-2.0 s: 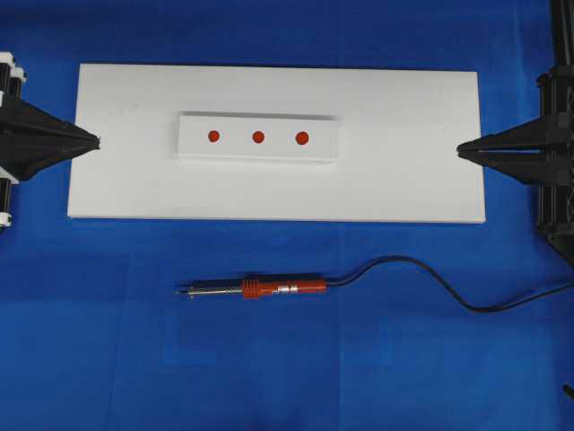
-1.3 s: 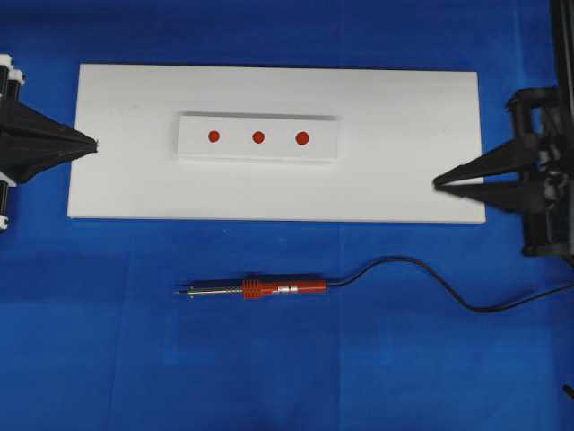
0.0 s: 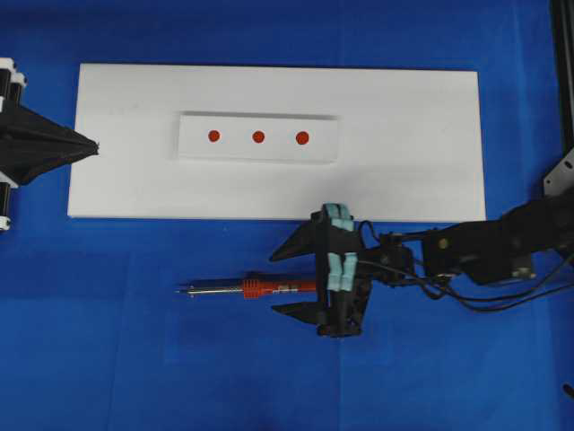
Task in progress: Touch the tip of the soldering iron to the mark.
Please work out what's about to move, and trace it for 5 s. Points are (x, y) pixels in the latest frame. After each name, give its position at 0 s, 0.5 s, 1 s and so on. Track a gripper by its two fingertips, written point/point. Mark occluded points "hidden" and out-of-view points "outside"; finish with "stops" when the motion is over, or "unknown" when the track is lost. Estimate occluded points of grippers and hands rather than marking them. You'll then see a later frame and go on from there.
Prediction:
red soldering iron: (257, 288) (256, 286) (256, 284) (269, 270) (283, 255) (293, 199) (302, 132) (309, 104) (311, 106) (309, 109) (288, 128)
robot's right gripper: (276, 313)/(279, 259) (271, 299)/(274, 276) (270, 292)/(271, 285) (285, 275)/(285, 267) (303, 269)/(302, 260) (305, 157)/(305, 149) (309, 103)/(310, 95) (326, 113)/(327, 106) (325, 114)/(326, 106) (324, 117)/(325, 109) (303, 134)/(304, 126)

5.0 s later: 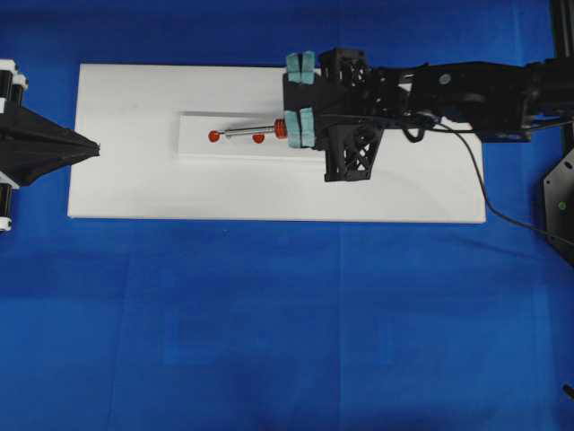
red soldering iron: (288, 128) (284, 132) (284, 132) (284, 132) (289, 120) (295, 100) (315, 93) (346, 97) (352, 98) (351, 100) (339, 119)
robot's right gripper: (303, 134)/(303, 127) (301, 139)/(301, 132) (301, 139)/(301, 132) (300, 139)/(301, 131) (304, 135)/(304, 128) (313, 100)/(313, 91) (330, 106)/(330, 98) (368, 107)/(369, 98) (368, 107)/(368, 98) (368, 106)/(369, 98) (355, 125)/(356, 118)

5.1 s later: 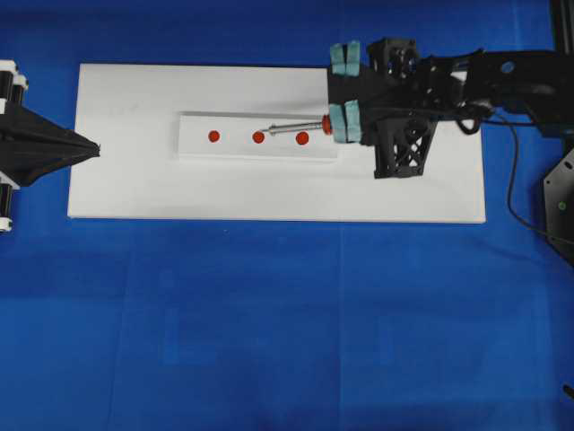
red soldering iron: (335, 125) (330, 135) (329, 135) (329, 134) (329, 133) (329, 127) (332, 107) (335, 87) (381, 89) (403, 92) (404, 93)
robot's right gripper: (353, 132)/(353, 124) (348, 142)/(349, 135) (348, 142)/(349, 135) (349, 141)/(349, 133) (349, 141)/(349, 133) (345, 132)/(346, 124) (352, 88)/(353, 80) (349, 88)/(350, 79) (402, 99)/(403, 90) (422, 102)/(423, 93) (421, 103)/(422, 94)

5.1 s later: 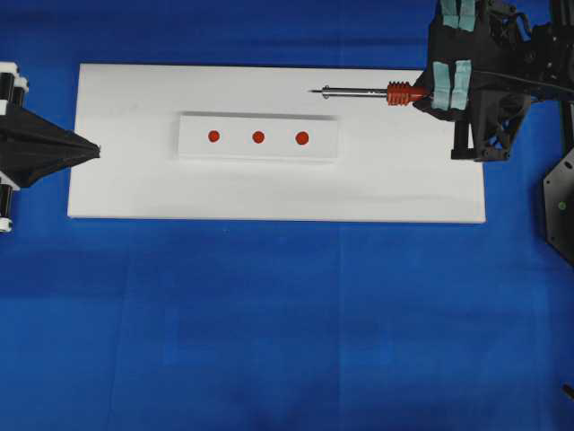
red soldering iron: (404, 93) (399, 105) (394, 116) (388, 125) (382, 131) (376, 136) (373, 138) (373, 138) (381, 126) (395, 106) (396, 138)
robot's right gripper: (421, 103)/(422, 94) (421, 103)/(422, 94) (419, 113)/(420, 105) (401, 139)/(402, 132) (392, 146)/(393, 139) (393, 146)/(393, 139) (392, 146)/(393, 139) (393, 146)/(393, 139) (398, 140)/(399, 133) (411, 115)/(412, 107) (410, 124)/(412, 115)

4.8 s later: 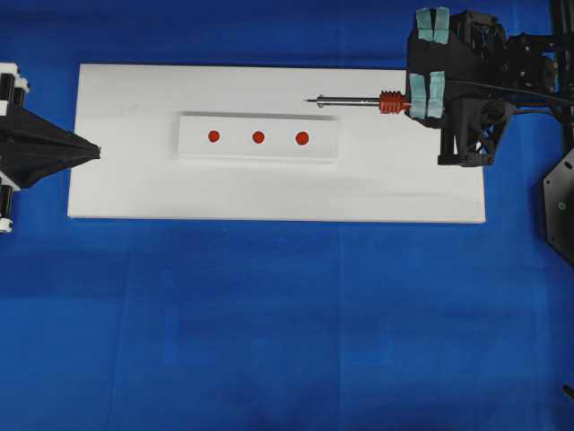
red soldering iron: (396, 102) (396, 183) (392, 252) (324, 254) (255, 256) (256, 277) (256, 284) stops
robot's right gripper: (412, 112)/(413, 103) (412, 188)/(413, 179) (408, 259)/(409, 250) (335, 263)/(336, 254) (271, 260)/(273, 251) (271, 286)/(272, 279) (268, 289)/(268, 281) (266, 315)/(271, 256) (274, 304)/(281, 243) (277, 264)/(287, 201) (274, 155)/(291, 94)

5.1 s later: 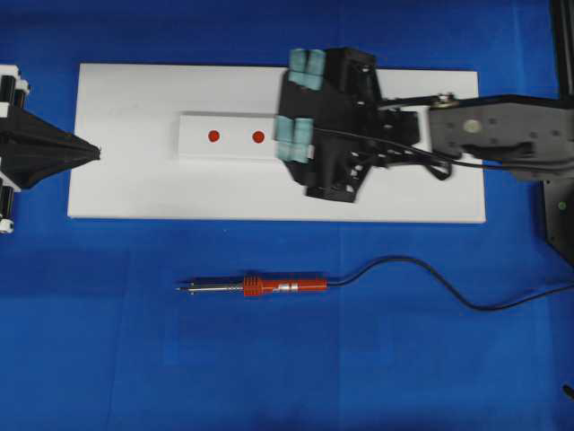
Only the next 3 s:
robot's right gripper: (281, 156)/(298, 95) (411, 139)/(430, 73) (498, 159)/(509, 100) (488, 178)/(495, 122) stops

